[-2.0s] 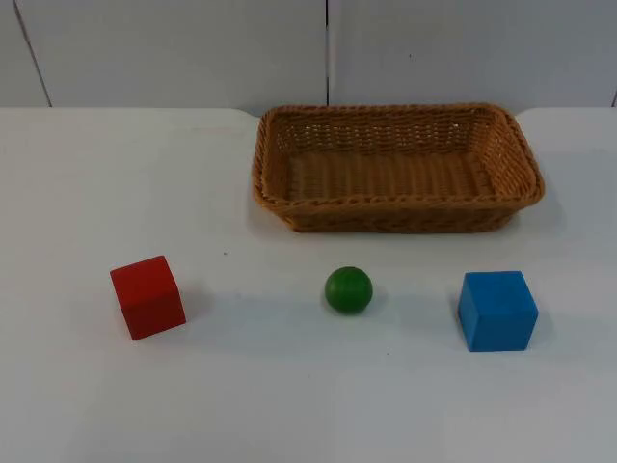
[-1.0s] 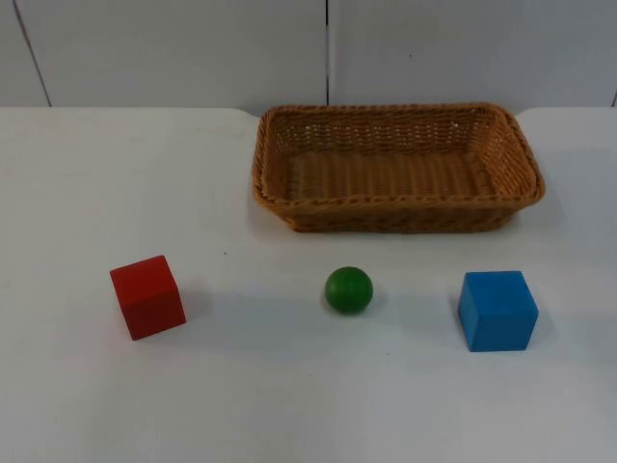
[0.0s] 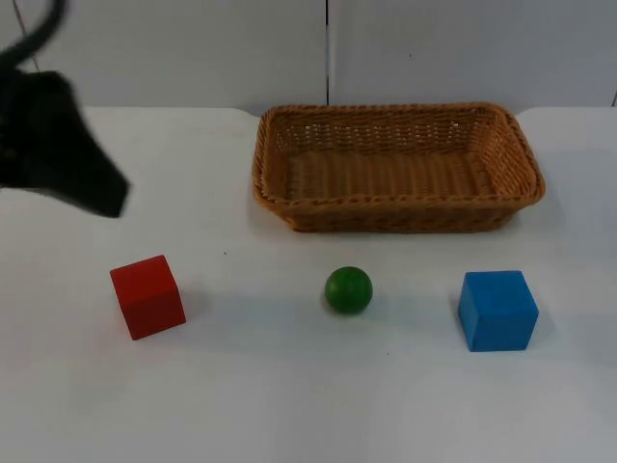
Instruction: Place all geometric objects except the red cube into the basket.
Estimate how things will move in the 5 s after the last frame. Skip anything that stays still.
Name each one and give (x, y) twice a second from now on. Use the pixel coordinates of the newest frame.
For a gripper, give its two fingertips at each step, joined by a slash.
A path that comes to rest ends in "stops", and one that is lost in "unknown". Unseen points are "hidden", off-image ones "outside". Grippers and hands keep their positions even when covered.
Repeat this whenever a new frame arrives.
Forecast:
green ball: (348, 290) (348, 290) (348, 290) (348, 290) (348, 287) (349, 249) (348, 149) (336, 123) (364, 144) (351, 173) (329, 193)
left gripper: (0, 174)/(120, 212) (213, 215)/(337, 256) (300, 230)/(416, 255) (299, 290)/(408, 311) (312, 298)/(400, 317) (324, 259)/(375, 277) (325, 155)/(379, 180) (315, 128)/(363, 148) (345, 149)/(388, 167) (322, 150)/(383, 173) (308, 78)/(397, 97)

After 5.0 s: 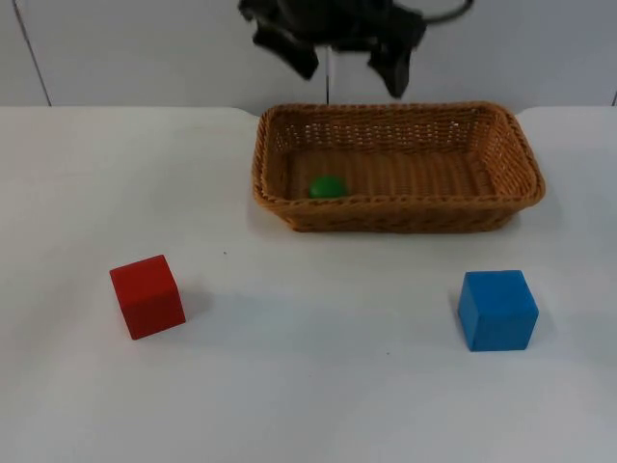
blue cube: (497, 311) (497, 311) (497, 311) (497, 311) (497, 311) (497, 311) (497, 311) (502, 296) (513, 261) (524, 225) (516, 180)
left gripper: (308, 78)/(397, 97) (286, 66)/(384, 82) (196, 127)/(302, 146) (100, 174)/(194, 201) (0, 212)/(70, 249) (0, 213)/(64, 250) (0, 214)/(57, 251) (0, 214)/(53, 252) stops
right gripper: outside outside outside outside outside outside outside (507, 272)/(610, 246) (503, 250)/(592, 228) (500, 229)/(575, 210) (488, 188)/(555, 171)

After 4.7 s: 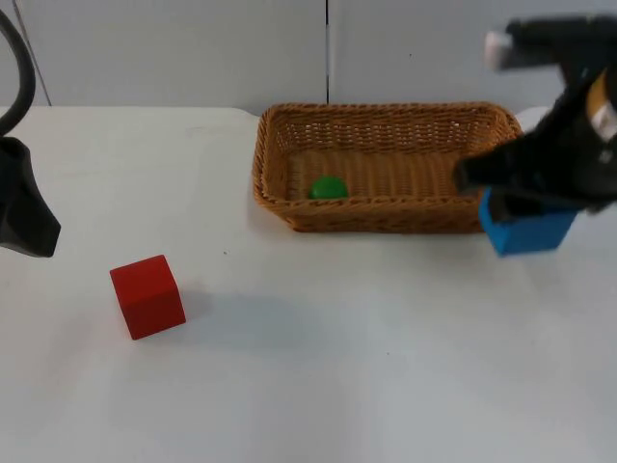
blue cube: (528, 211) (509, 159) (489, 106) (429, 148) (416, 170) stops
right gripper: (498, 220)/(568, 203) (481, 167)/(546, 150) (464, 114)/(524, 97) (408, 155)/(461, 141) (389, 133)/(470, 118) outside outside outside outside outside outside

